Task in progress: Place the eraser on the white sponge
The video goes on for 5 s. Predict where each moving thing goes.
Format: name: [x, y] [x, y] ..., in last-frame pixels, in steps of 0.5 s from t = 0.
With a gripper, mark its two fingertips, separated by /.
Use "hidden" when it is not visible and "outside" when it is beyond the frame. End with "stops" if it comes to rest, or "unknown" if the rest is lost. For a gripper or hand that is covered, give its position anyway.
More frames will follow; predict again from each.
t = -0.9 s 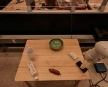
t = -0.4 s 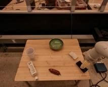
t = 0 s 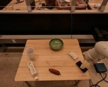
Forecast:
robot's right gripper: [81, 66]/[83, 54] [81, 66]/[83, 54] [81, 66]/[83, 54] [81, 66]/[83, 54] [83, 71]/[84, 59] [81, 73]/[83, 61] [81, 74]/[83, 62] [82, 74]/[83, 63] [81, 74]/[83, 64] stops

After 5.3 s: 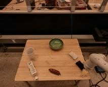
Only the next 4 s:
black rectangular eraser: [81, 67] [81, 66] [81, 64] [80, 62] [79, 60] [77, 56] [75, 55] [74, 55] [75, 56]
robot's right gripper: [81, 74]/[82, 64] [81, 71]/[82, 66] [81, 69]/[81, 66] [81, 66]/[81, 63] [81, 62]/[82, 59] [78, 58]/[79, 55] [76, 57]/[77, 55] [75, 58]/[77, 52] [75, 59]/[77, 51]

